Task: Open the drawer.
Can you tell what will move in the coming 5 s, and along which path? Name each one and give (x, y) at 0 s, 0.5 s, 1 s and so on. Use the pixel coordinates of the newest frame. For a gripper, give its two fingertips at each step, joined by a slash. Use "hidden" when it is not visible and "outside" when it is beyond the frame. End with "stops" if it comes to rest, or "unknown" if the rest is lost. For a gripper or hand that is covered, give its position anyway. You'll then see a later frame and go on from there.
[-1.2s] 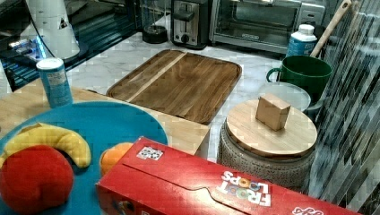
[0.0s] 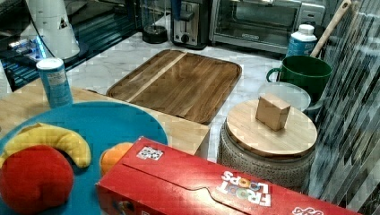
wooden drawer with black handle: (122, 134) (122, 134) (122, 134) (122, 134) (122, 134) (122, 134) (122, 134) (122, 134) (124, 131) (131, 122) (142, 109)
black robot gripper: (154, 19)/(176, 18) (153, 39)/(175, 34) (150, 59)/(173, 50) (148, 79)/(170, 70) (145, 99)/(166, 89) (139, 109)/(161, 99) (132, 113)/(155, 103) (131, 112)/(155, 103) (138, 107)/(161, 98) (157, 96)/(178, 86) (172, 83)/(190, 75)

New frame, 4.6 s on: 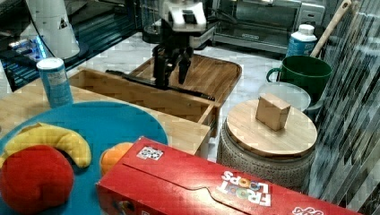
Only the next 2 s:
wooden drawer with black handle: (132, 120) (145, 106) (153, 98) stops
black robot gripper: (161, 93)/(181, 84) (175, 81)/(192, 73) (183, 74)/(199, 67) stops

